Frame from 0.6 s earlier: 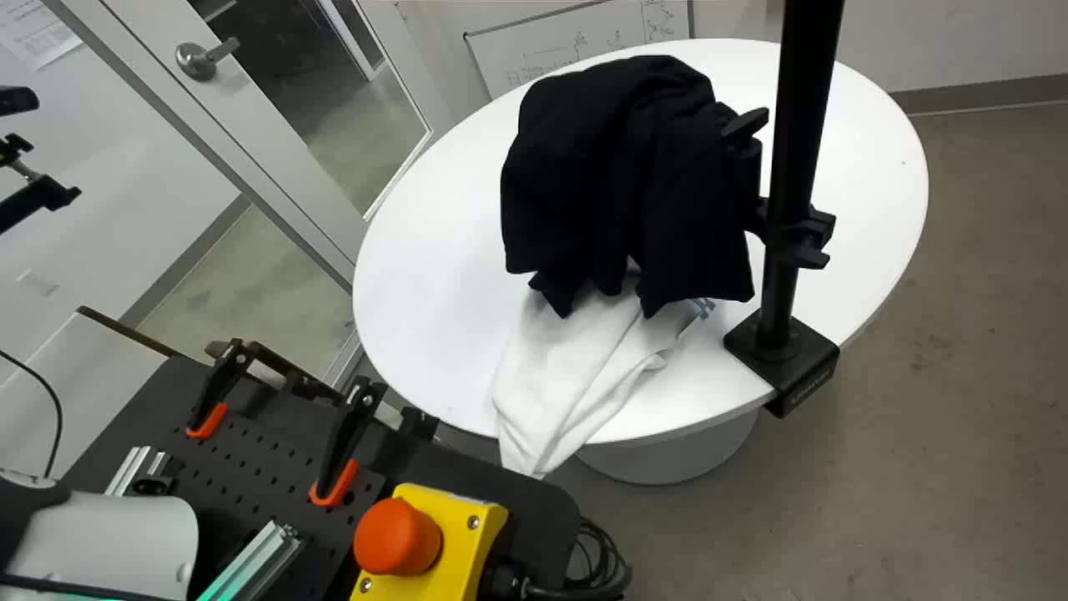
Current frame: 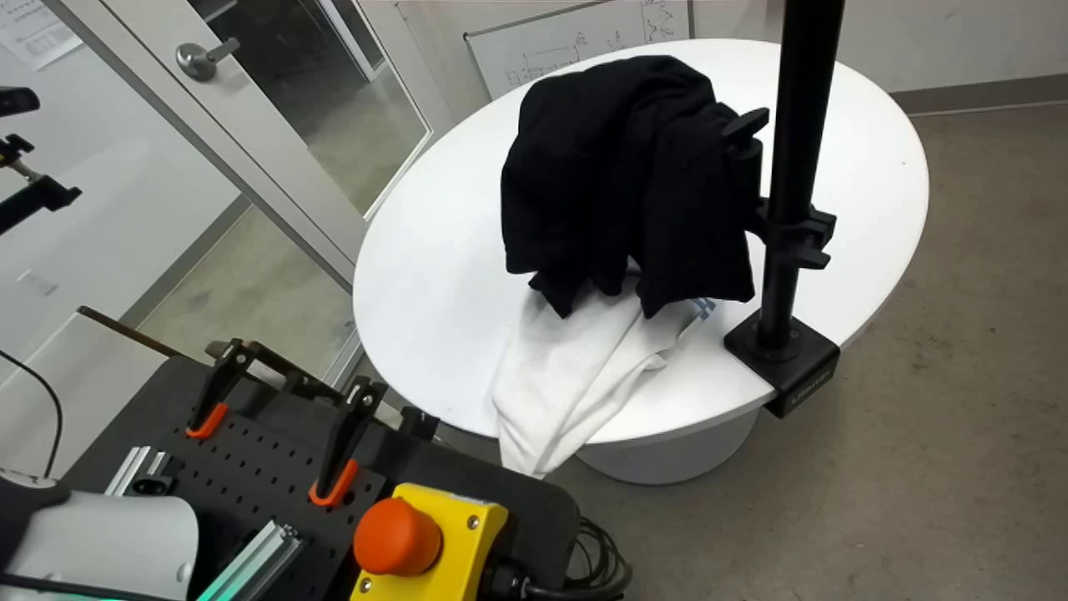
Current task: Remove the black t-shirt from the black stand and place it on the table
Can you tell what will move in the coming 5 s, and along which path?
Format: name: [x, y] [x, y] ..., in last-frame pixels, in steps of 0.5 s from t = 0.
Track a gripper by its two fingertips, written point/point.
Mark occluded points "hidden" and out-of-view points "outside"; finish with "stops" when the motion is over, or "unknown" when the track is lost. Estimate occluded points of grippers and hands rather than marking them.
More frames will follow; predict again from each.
black t-shirt: [624, 180] [624, 180] [624, 180] [624, 180] [624, 180] [624, 180] [624, 180] [623, 182] [620, 185] [603, 164] [533, 140]
black robot gripper: outside outside outside outside [514, 30]/[556, 3] [523, 53]/[564, 34] [536, 84]/[576, 75] [547, 103]/[576, 102] [555, 113]/[566, 113] [543, 76]/[551, 76] outside

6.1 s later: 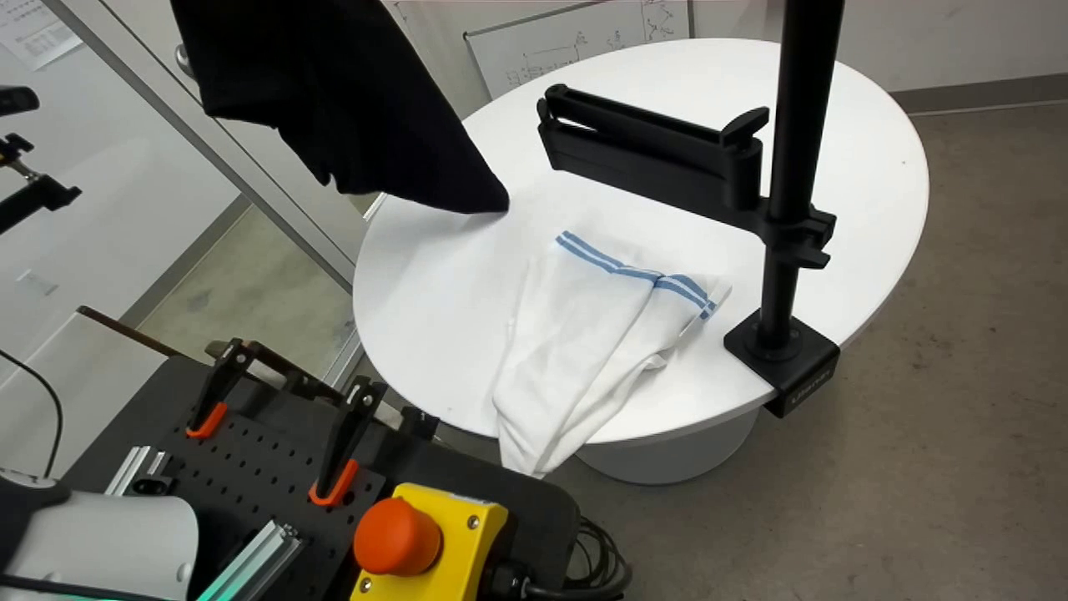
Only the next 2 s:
black t-shirt: [330, 95] [337, 136] [351, 166] [401, 185] [449, 202]
black robot gripper: outside outside [264, 64]/[272, 62] [321, 87]/[332, 82] [350, 83]/[368, 69]

